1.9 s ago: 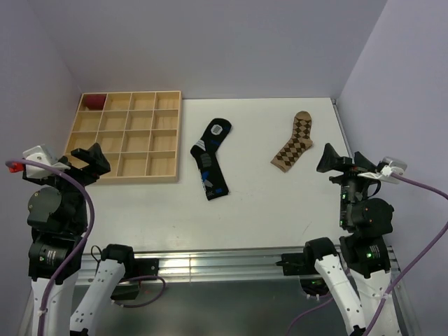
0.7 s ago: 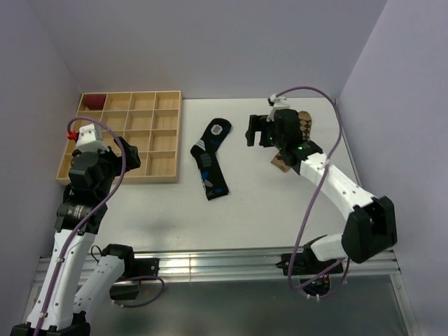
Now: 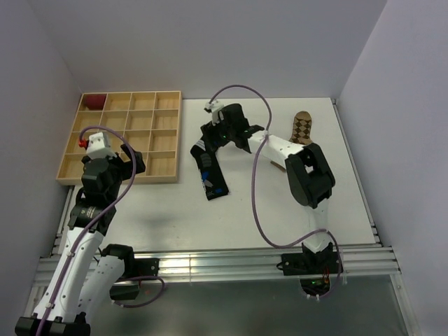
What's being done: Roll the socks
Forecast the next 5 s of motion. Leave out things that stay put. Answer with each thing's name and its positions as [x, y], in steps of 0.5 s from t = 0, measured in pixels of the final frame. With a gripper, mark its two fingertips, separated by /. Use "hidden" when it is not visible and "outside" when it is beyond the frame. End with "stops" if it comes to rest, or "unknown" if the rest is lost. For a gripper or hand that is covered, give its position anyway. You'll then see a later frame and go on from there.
black patterned socks: [211, 158] [211, 158] [236, 154] [241, 153] [242, 153] [241, 153] [241, 153] [239, 155] [239, 155] [235, 158] [230, 160]
robot's right gripper: [205, 144]/[218, 135] [205, 150]/[216, 142] [234, 147]/[246, 146] [233, 146]/[248, 143] [224, 188]/[233, 179] [224, 192]/[231, 182] [213, 192]/[219, 183] [207, 193]/[214, 183] [214, 192]/[220, 183] [214, 195]/[220, 186] [214, 188]/[214, 188]

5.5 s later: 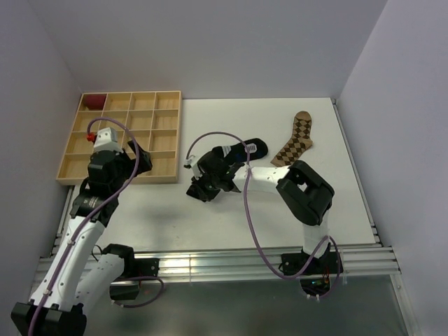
robot's left gripper: [125, 161]/[149, 154] [166, 179]/[185, 170] [178, 191]/[191, 178] [184, 197]/[194, 185] [186, 193]/[192, 186] [190, 189]/[190, 189] [193, 186]/[193, 186] [193, 186]/[193, 186] [192, 186]/[192, 186] [191, 186]/[191, 186] [188, 178]/[193, 173]
robot's right gripper: [202, 197]/[202, 197] [205, 194]/[205, 194] [205, 195]/[205, 195] [204, 195]/[204, 195] [204, 195]/[204, 195] [203, 196]/[204, 195] [206, 198]/[213, 190] [200, 198]/[207, 188] [201, 199]/[207, 190] stops

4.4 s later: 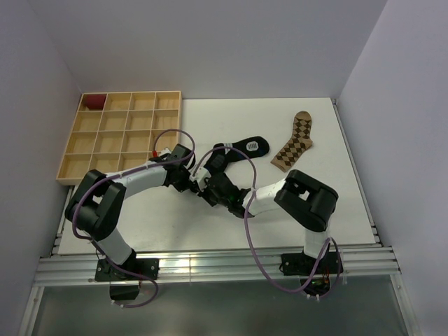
robot's left gripper: [191, 186]/[191, 186] [189, 180]/[192, 176] [183, 186]/[188, 180] [186, 193]/[190, 189] [189, 193]/[194, 187] [190, 191]/[196, 185] [192, 188]/[198, 182] [194, 186]/[199, 180] stops
robot's right gripper: [202, 192]/[202, 192] [204, 190]/[204, 190] [204, 191]/[204, 191] [206, 191]/[206, 191] [206, 190]/[206, 190] [206, 190]/[206, 190] [205, 190]/[205, 190] [206, 190]/[206, 190] [204, 187]/[212, 186] [211, 187]/[220, 181] [204, 191]/[211, 183]

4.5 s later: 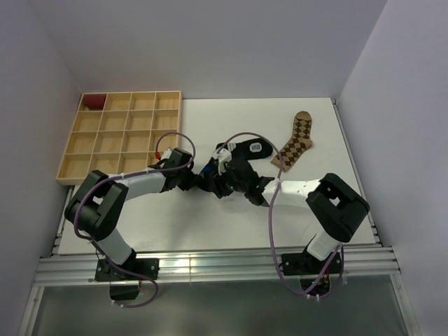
robot's left gripper: [196, 183]/[198, 181] [196, 183]/[198, 181] [196, 183]/[198, 181] [191, 186]/[197, 180] [181, 191]/[191, 180] [187, 189]/[196, 179] [191, 185]/[199, 176] [197, 181]/[201, 176] stops
robot's right gripper: [210, 188]/[218, 181] [204, 192]/[211, 184] [203, 191]/[208, 185] [205, 186]/[205, 186] [208, 184]/[208, 184] [210, 184]/[210, 184] [210, 184]/[210, 184] [210, 184]/[211, 184] [216, 180]/[225, 178] [207, 184]/[214, 177] [207, 189]/[213, 182]

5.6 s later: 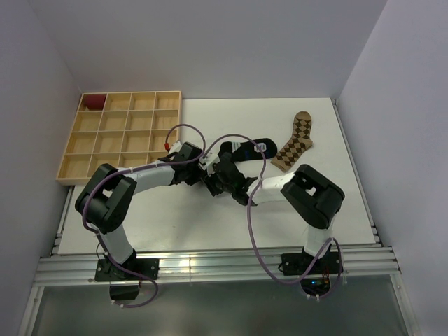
robot's left gripper: [200, 179]/[204, 176] [198, 180]/[205, 175] [190, 186]/[204, 175] [194, 185]/[206, 173] [199, 187]/[210, 177] [206, 180]/[207, 179] [207, 178]/[208, 178] [206, 177]/[207, 177] [205, 176]/[205, 176] [197, 176]/[203, 173] [185, 169]/[197, 160]
robot's right gripper: [207, 184]/[214, 177] [213, 181]/[213, 181] [214, 180]/[214, 180] [217, 187]/[217, 187] [218, 187]/[218, 187] [218, 186]/[218, 186] [219, 185]/[226, 183] [214, 186]/[223, 179] [212, 190]/[219, 183] [212, 184]/[212, 184] [210, 182]/[210, 182]

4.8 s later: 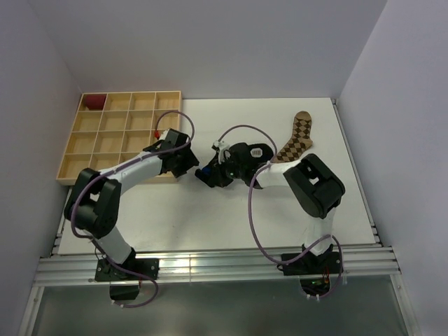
robot's left gripper: [187, 171]/[197, 164] [187, 174]/[198, 165] [193, 179]/[205, 170] [198, 177]/[206, 171] [202, 174]/[205, 172] [200, 175]/[204, 173] [200, 176]/[204, 174] [201, 175]/[204, 174] [192, 179]/[206, 170] [194, 177]/[207, 166] [200, 175]/[212, 164]
robot's right gripper: [210, 182]/[210, 182] [211, 183]/[211, 183] [212, 183]/[212, 183] [212, 182]/[212, 182] [212, 179]/[218, 180] [208, 182]/[219, 173] [205, 189]/[215, 179] [209, 183]/[210, 182] [211, 179]/[211, 179] [218, 175]/[219, 175] [219, 175]/[219, 175]

